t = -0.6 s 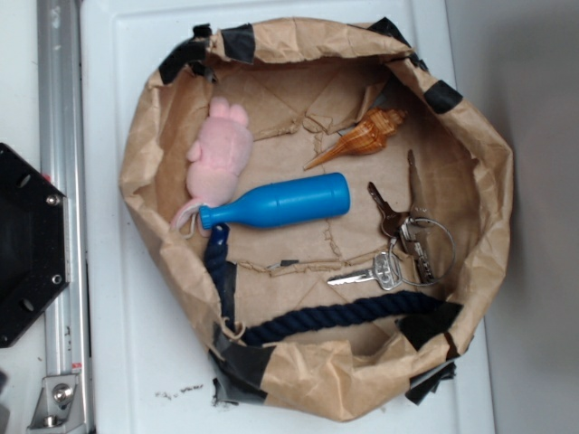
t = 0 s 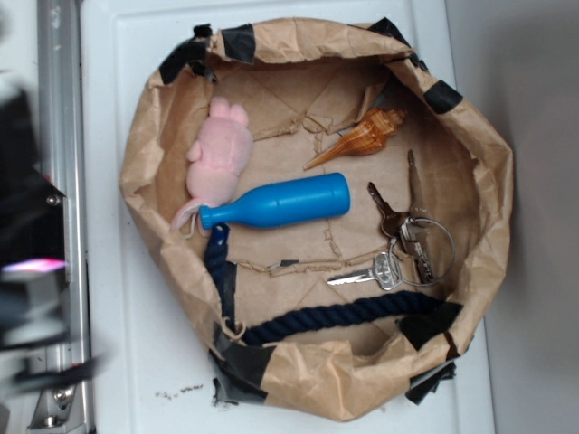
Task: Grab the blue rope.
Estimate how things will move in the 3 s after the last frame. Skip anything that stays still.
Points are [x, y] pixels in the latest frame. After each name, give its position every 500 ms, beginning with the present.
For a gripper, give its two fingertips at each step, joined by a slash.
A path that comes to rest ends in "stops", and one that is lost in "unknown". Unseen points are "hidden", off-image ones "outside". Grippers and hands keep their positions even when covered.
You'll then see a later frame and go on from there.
dark blue rope: [299, 316] [299, 316] [299, 316] [305, 320] [309, 322] hidden hidden
pink plush bunny: [218, 156] [218, 156] [218, 156] [224, 150] [229, 146] stops
black robot gripper: outside outside [282, 237]/[355, 222] [305, 278]/[381, 262] [325, 307]/[398, 295] [338, 313]/[399, 310] [337, 304]/[391, 302]

